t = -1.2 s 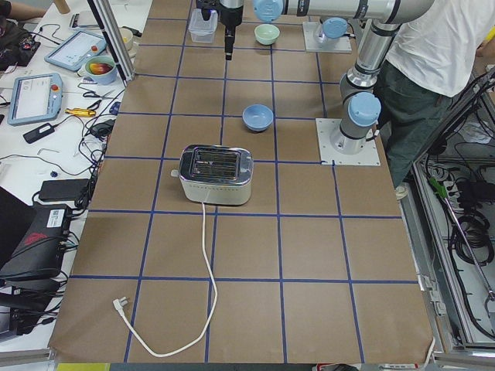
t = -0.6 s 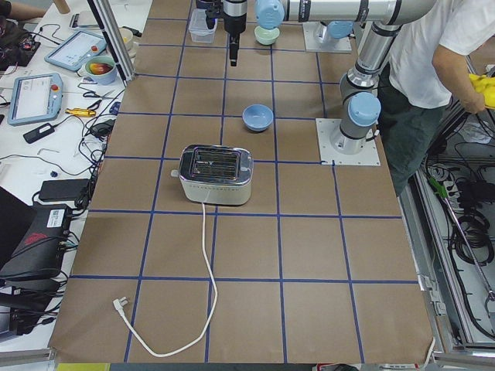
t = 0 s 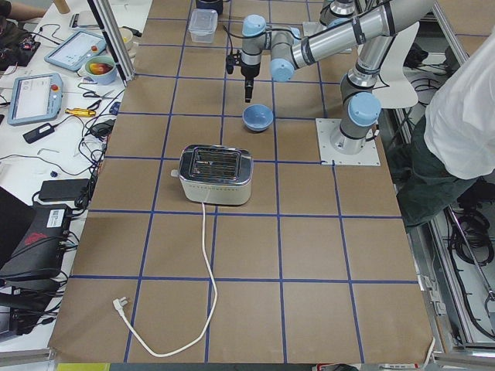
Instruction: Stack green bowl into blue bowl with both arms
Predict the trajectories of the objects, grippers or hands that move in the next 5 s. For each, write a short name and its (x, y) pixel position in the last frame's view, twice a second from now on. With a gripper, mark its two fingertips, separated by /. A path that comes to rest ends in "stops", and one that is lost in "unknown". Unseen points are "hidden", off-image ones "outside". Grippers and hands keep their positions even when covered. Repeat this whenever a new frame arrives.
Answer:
blue bowl: (258, 117) (258, 117) (258, 117) (252, 102) (244, 82) (243, 77) stops
green bowl: hidden hidden (267, 34) hidden hidden hidden (267, 34) (253, 34) (237, 35) (239, 47) (242, 59)
left gripper: (247, 102)/(248, 98) (251, 106)/(252, 102) (254, 110)/(255, 106) (250, 94)/(251, 90) (244, 73)/(244, 70) (241, 67)/(241, 64) (238, 64)/(239, 60) (230, 62)/(230, 58) (220, 60)/(221, 56) (226, 57)/(226, 54) (231, 55)/(231, 52)
right gripper: outside outside outside outside outside outside outside outside (238, 28)/(238, 25) (240, 38)/(240, 34) (242, 47)/(242, 44)

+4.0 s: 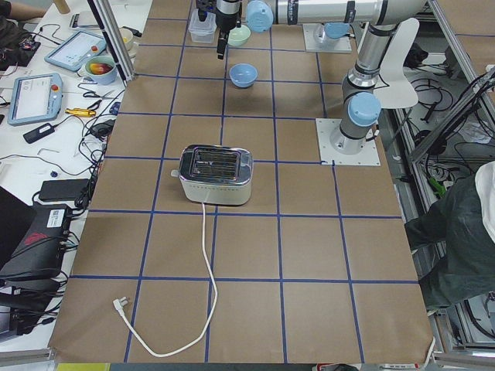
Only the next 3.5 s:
green bowl: (237, 35) (239, 47) (242, 59) (244, 71) stops
left gripper: (220, 60)/(221, 56) (226, 57)/(226, 54) (231, 55)/(231, 52) (236, 53)/(236, 50) stops
right gripper: (238, 28)/(238, 25) (240, 38)/(240, 34) (242, 47)/(242, 44) (244, 57)/(244, 54) (239, 40)/(239, 37) stops

